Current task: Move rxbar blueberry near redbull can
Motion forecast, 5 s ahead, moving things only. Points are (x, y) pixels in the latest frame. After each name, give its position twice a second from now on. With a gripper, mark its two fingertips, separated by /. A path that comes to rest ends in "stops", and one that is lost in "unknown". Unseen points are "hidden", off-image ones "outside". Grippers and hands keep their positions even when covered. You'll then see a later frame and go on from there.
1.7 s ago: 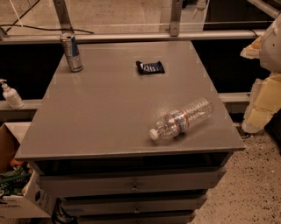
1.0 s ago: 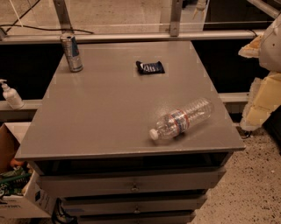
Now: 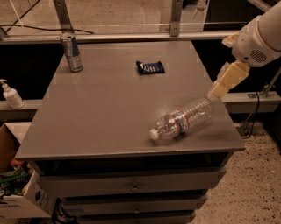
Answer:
robot gripper: (212, 97)/(223, 42) (205, 95)/(218, 43) (190, 92)/(207, 47) (175, 87)/(195, 49) (162, 84)/(184, 51) (150, 82)/(174, 52) (138, 81)/(163, 53) (137, 79)/(160, 55) (139, 79)/(157, 58) (141, 76)/(153, 60) (143, 68)/(151, 58)

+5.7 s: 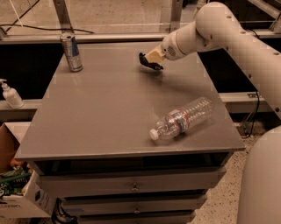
dark blue rxbar snack bar: (151, 62) (141, 56) (128, 50) (116, 50) (114, 50) (104, 54) (99, 58) (97, 62) (98, 65) (99, 68) (98, 69)
robot gripper: (145, 59)/(148, 56) (136, 52)/(138, 50) (122, 46)/(125, 44) (111, 46)/(113, 43) (108, 46)/(111, 44) (98, 50)/(101, 47) (93, 54)/(96, 52) (92, 59)/(94, 57) (92, 64)/(95, 61) (93, 67)/(95, 64) (91, 69)/(93, 65)

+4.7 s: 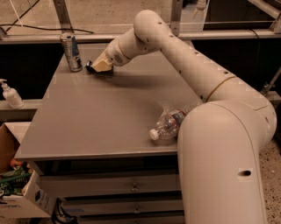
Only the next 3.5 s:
dark blue rxbar snack bar: (99, 68) (97, 69) (94, 69) (93, 69) (94, 66) (94, 63) stops
robot gripper: (93, 67)/(95, 64) (90, 69)/(92, 66) (86, 70)/(89, 67) (86, 70)/(88, 67) (85, 78)/(93, 59) (85, 85)/(98, 51) (88, 82)/(102, 48) (93, 77)/(111, 42)

